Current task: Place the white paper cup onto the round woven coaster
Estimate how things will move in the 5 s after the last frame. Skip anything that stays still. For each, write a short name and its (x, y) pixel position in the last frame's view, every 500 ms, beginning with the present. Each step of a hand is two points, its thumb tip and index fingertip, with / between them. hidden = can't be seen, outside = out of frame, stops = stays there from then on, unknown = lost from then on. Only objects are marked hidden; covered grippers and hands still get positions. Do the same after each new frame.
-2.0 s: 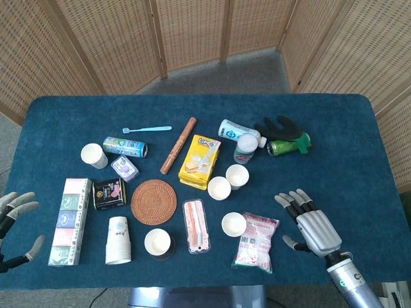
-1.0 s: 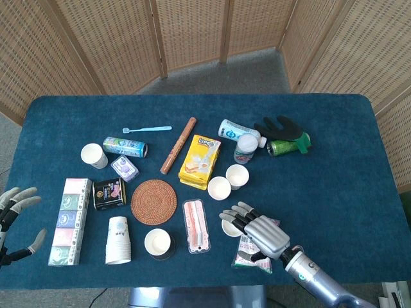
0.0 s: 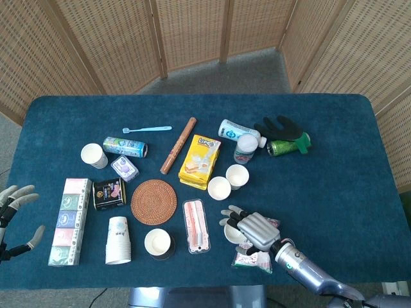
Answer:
white paper cup: (235, 231) (240, 233) (236, 235) (218, 233) (200, 228) (184, 221) (173, 216) (166, 212) (164, 209) (160, 210) (157, 209)
left robot hand: (43, 227)/(38, 196) (43, 226)/(38, 196) (46, 225)/(40, 195) (48, 224)/(44, 193) (49, 222)/(46, 191) (46, 221)/(42, 191) (44, 220)/(40, 191) (43, 220)/(39, 191) (46, 219)/(41, 190) (44, 220)/(40, 191) (42, 220)/(37, 192)
right robot hand: (236, 248)/(220, 223) (238, 246)/(228, 234) (233, 249)/(222, 235) (216, 247)/(203, 230) (199, 243)/(184, 227) (184, 234)/(169, 219) (174, 228)/(159, 215) (168, 225)/(152, 210) (165, 222)/(150, 206) (161, 224)/(146, 208) (158, 223)/(143, 207)

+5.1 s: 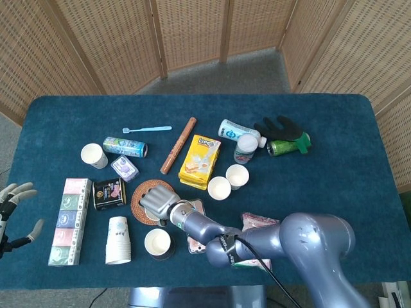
left robot hand: (42, 220)/(37, 192) (41, 220)/(35, 192) (41, 220)/(36, 191) (43, 220)/(38, 191) (47, 220)/(42, 191) (51, 220)/(46, 190) (53, 220)/(49, 190) (58, 217)/(55, 186) (72, 211)/(68, 177) (101, 209)/(103, 171) (132, 216)/(144, 179)
right robot hand: (158, 223)/(143, 207) (157, 222)/(141, 206) (158, 223)/(138, 202) (157, 220)/(132, 193) (166, 205)/(143, 174) (185, 186)/(168, 152) (213, 173)/(202, 142) (250, 169)/(244, 138) (288, 177)/(287, 147) (311, 185)/(313, 155) (329, 189)/(333, 160)

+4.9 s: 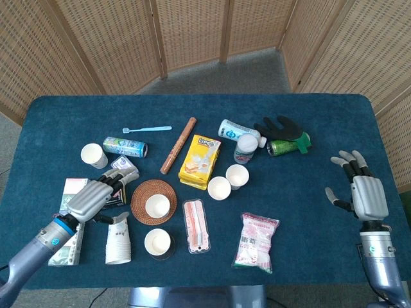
white paper cup: (158, 207) (158, 207) (158, 207) (158, 207) (158, 207) (158, 206) (154, 203) (145, 198) (145, 198) stops
left robot hand: (128, 214)/(138, 175) (151, 227)/(167, 193) (156, 223)/(170, 194) (156, 222)/(170, 189) (159, 222)/(172, 190) (156, 219)/(171, 191) (152, 214)/(165, 192) (143, 207)/(153, 187) (143, 208)/(154, 185) (143, 209)/(156, 177) (135, 204)/(146, 168)
right robot hand: (327, 189)/(331, 159) (336, 191)/(342, 162) (341, 192)/(348, 162) (343, 193)/(350, 163) (346, 194)/(353, 165) stops

